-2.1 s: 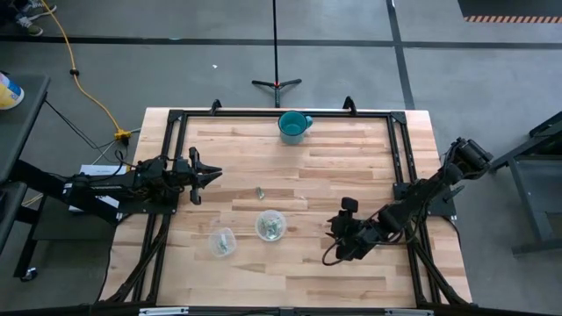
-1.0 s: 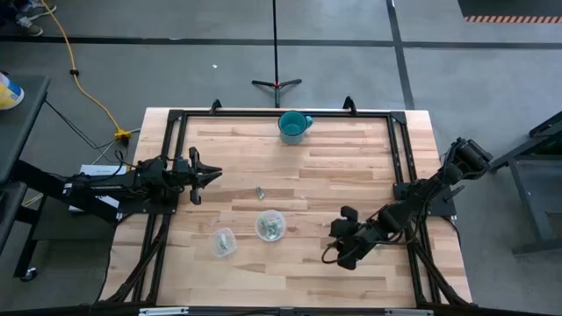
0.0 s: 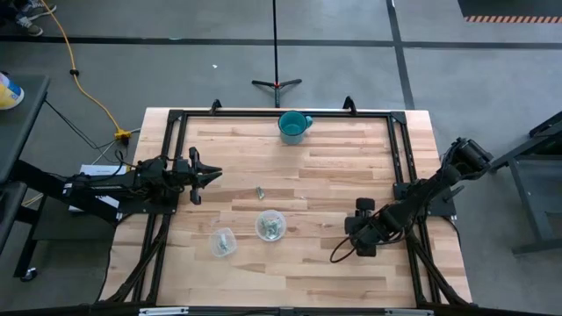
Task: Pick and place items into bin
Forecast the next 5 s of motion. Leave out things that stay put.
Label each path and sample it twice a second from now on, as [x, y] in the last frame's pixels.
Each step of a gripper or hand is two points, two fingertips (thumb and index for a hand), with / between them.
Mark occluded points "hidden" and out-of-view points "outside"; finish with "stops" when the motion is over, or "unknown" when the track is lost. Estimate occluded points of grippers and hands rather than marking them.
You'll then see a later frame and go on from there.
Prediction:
small metal bolt: hidden hidden [301, 228] [256, 232] [228, 238] [222, 244] stops
robot's right gripper: [354, 234]/[354, 223] [354, 233]/[355, 228] [304, 229]/[304, 229] [253, 232]/[253, 232] [223, 238]/[223, 238] [222, 241]/[220, 235] [240, 186]/[243, 178] [254, 188]/[257, 182] [259, 192]/[262, 186] [247, 194]/[247, 194] [225, 235]/[225, 234]

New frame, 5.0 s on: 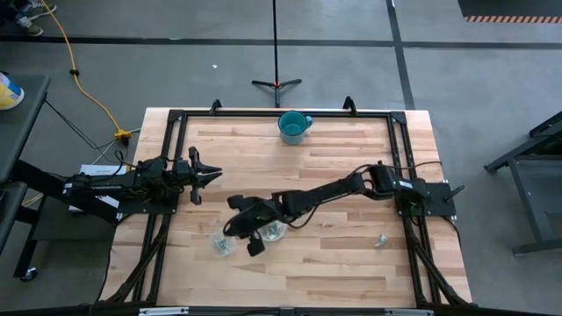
robot's right gripper: [225, 235]/[225, 234] [221, 240]/[220, 236] [221, 242]/[217, 229] [245, 231]/[242, 218] [286, 239]/[284, 232] [334, 244]/[335, 240] [372, 249]/[373, 243] [374, 251]/[375, 241] [378, 248]/[379, 235] [380, 249]/[379, 237] [384, 248]/[383, 242]

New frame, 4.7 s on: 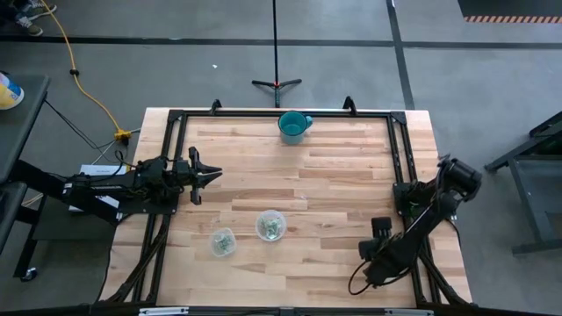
robot's right gripper: [381, 249]/[379, 237] [380, 246]/[380, 245] [295, 226]/[296, 226] [246, 229]/[246, 229] [227, 242]/[227, 242] [226, 244]/[223, 234] [223, 229]/[222, 218] [271, 196]/[271, 195] [335, 179]/[335, 179] [346, 187]/[346, 187] [347, 176]/[347, 176]

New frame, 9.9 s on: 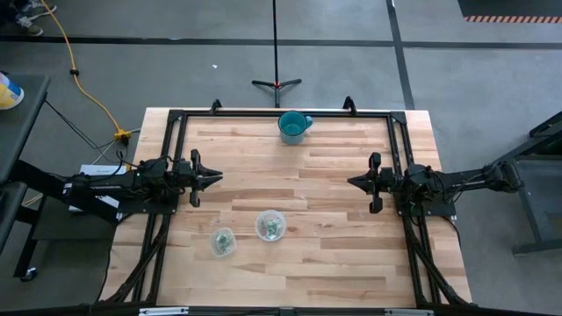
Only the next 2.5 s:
hand on the left: outside outside [4, 262]/[0, 259] [8, 230]/[1, 227] [8, 203]/[1, 195] [6, 205]/[0, 197]
hand on the right: outside outside outside outside [48, 284]/[57, 286] [49, 273]/[58, 276]

